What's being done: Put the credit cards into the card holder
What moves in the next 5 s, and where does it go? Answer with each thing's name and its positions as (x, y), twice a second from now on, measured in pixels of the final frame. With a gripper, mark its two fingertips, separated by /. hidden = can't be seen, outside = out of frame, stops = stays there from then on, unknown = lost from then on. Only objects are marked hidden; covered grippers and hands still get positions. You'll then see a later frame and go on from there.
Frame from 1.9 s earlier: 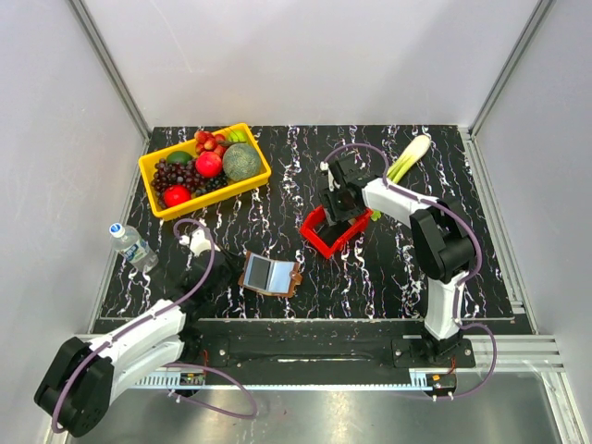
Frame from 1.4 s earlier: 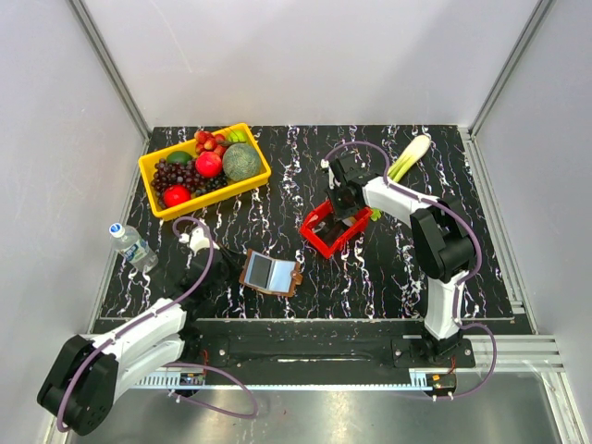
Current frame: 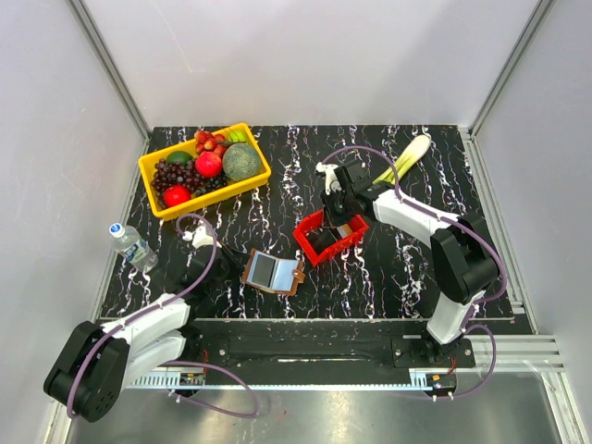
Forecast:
left gripper: (249, 255)/(243, 269) (249, 254)/(243, 269) (249, 253)/(243, 269) (250, 252)/(243, 268) (253, 248)/(245, 265) (263, 242)/(253, 257) (276, 236)/(264, 249) (290, 224)/(278, 235) (300, 231)/(292, 237) (308, 233)/(302, 242) (309, 235)/(302, 241)
right gripper: (329, 226)/(338, 226) (331, 224)/(339, 224) (332, 222)/(340, 223) (333, 220)/(341, 222) (333, 222)/(341, 226) (333, 220)/(340, 230) (330, 214)/(338, 229) (323, 201)/(334, 207) (329, 223)/(340, 224) stops

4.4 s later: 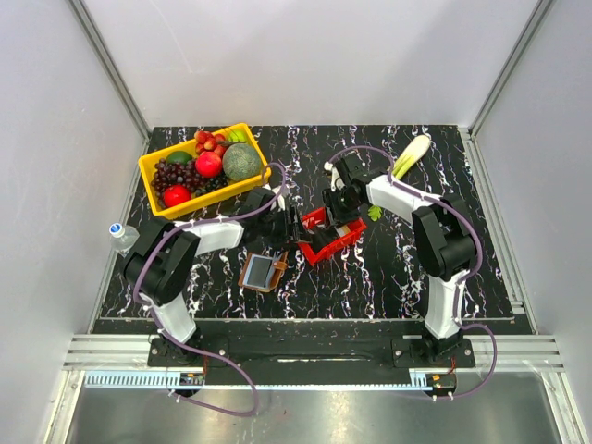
red plastic bin: (330, 232) (333, 231) (337, 231) (337, 231) (338, 231) (338, 231) (338, 231) (337, 233) (336, 234) (339, 237) (347, 242)
black credit card: (330, 231) (333, 231) (335, 230) (335, 231) (336, 232) (336, 232) (335, 232) (335, 233) (335, 233) (338, 225) (342, 220)
left gripper: (308, 233)/(302, 242) (309, 235)/(302, 241) (312, 235)/(303, 240) (312, 234)/(304, 239) (313, 233)/(304, 238) (313, 233)/(304, 238) (313, 233)/(304, 238) (312, 235)/(303, 240) (311, 237)/(302, 243) (319, 244)/(308, 250) (333, 252)/(319, 260)
right gripper: (328, 225)/(339, 226) (331, 225)/(339, 225) (331, 223)/(339, 223) (332, 225)/(340, 226) (333, 227)/(340, 228) (332, 228)/(340, 229) (330, 228)/(337, 229) (331, 225)/(338, 226) (334, 222)/(341, 223) (339, 218)/(344, 219) (342, 218)/(348, 221)

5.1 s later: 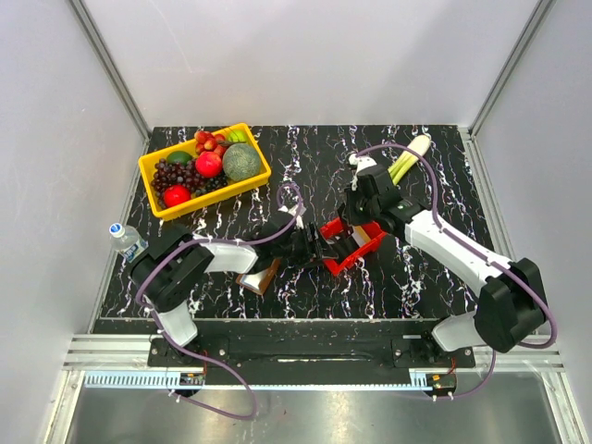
brown leather card holder: (258, 273) (258, 273) (259, 274) (261, 276) (261, 276) (271, 281) (284, 288) (287, 293) stops
black credit card: (343, 219) (340, 216) (334, 218) (330, 222) (330, 226) (325, 232) (319, 235) (313, 245) stops
left gripper: (337, 254)/(322, 263) (317, 233)/(302, 247) (285, 250)/(273, 263) (275, 262)/(262, 272) (277, 262)/(263, 273) (285, 270)/(270, 281) (293, 282)/(278, 292) (297, 288)/(280, 297) (301, 284)/(284, 293) (304, 276)/(289, 285) (307, 270)/(293, 280)
right gripper: (343, 219)/(349, 222) (342, 216)/(348, 220) (336, 218)/(341, 222) (332, 221)/(337, 225) (331, 225)/(335, 228) (326, 229)/(330, 233) (319, 235)/(323, 238) (313, 245)/(318, 249) stops

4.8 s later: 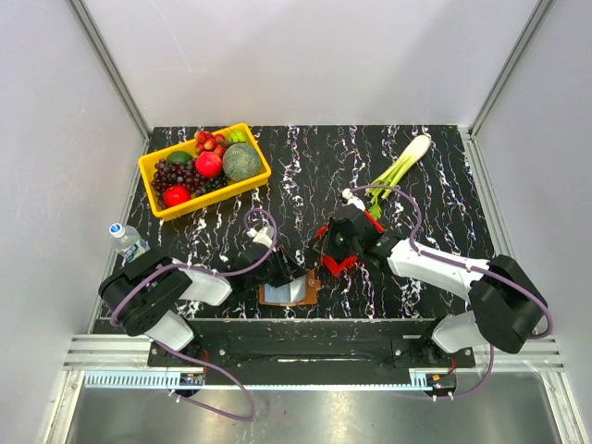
brown leather card holder: (289, 289) (288, 289) (287, 290) (289, 290) (296, 289) (305, 287) (310, 286) stops
black credit card: (317, 244) (316, 253) (316, 262) (318, 267) (316, 269) (318, 256) (319, 250) (320, 260) (319, 270) (314, 280) (312, 284)
left gripper: (306, 272)/(291, 281) (305, 272)/(291, 282) (303, 275)/(288, 284) (303, 276)/(287, 285) (301, 280)/(286, 289) (312, 278)/(296, 286) (316, 278)/(302, 286) (314, 278)/(300, 286) (305, 277)/(291, 286) (295, 278)/(280, 289) (292, 284)/(279, 294)
right gripper: (317, 244)/(322, 249) (316, 252)/(321, 257) (315, 261)/(320, 266) (318, 265)/(323, 269) (317, 264)/(322, 269) (318, 254)/(323, 258) (319, 248)/(324, 253) (319, 256)/(324, 261) (318, 264)/(323, 268) (315, 272)/(320, 276) (314, 276)/(319, 279)

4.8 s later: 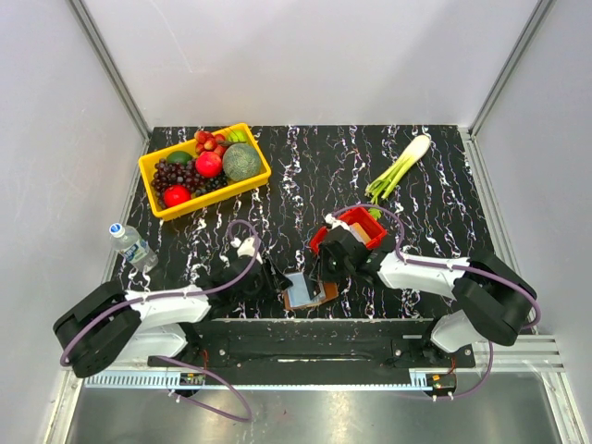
brown leather card holder: (310, 290) (315, 290) (317, 290) (319, 287) (317, 288) (315, 289) (306, 283) (298, 277) (294, 277) stops
black credit card: (312, 284) (313, 285) (315, 285) (329, 279) (325, 282) (320, 284) (311, 279) (302, 275) (299, 274) stops
left gripper: (292, 282)/(279, 293) (290, 286)/(278, 295) (293, 286)/(281, 294) (290, 281)/(278, 291) (288, 280)/(277, 289) (286, 278)/(276, 288) (285, 274)/(273, 283) (285, 270)/(271, 280) (282, 273)/(269, 283) stops
right gripper: (314, 276)/(319, 278) (314, 277)/(319, 279) (315, 277)/(321, 279) (327, 271)/(333, 275) (324, 273)/(329, 277) (320, 275)/(326, 278) (312, 271)/(317, 275) (304, 267)/(309, 271) (301, 266)/(306, 270) stops

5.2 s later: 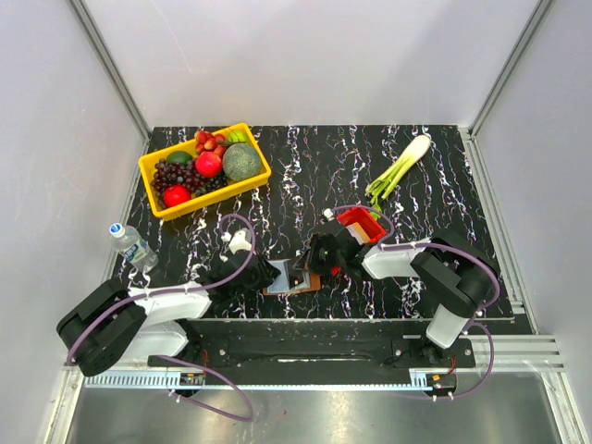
black credit card: (296, 274) (291, 272) (289, 271) (287, 270) (288, 272) (288, 273) (283, 275) stops
left gripper: (280, 272)/(268, 284) (278, 273)/(266, 284) (266, 272)/(257, 284) (265, 273)/(257, 284) (265, 275)/(256, 285) (266, 276)/(257, 286) (267, 276)/(257, 287) (266, 276)/(257, 287) (265, 277)/(256, 286) stops
right gripper: (298, 265)/(302, 269) (293, 264)/(298, 267) (290, 263)/(295, 266) (287, 262)/(293, 266) (287, 266)/(293, 269) (292, 270)/(298, 273) (292, 272)/(298, 274) (290, 266)/(299, 270) (302, 253)/(313, 257) (329, 239)/(340, 241) (342, 234)/(352, 234)

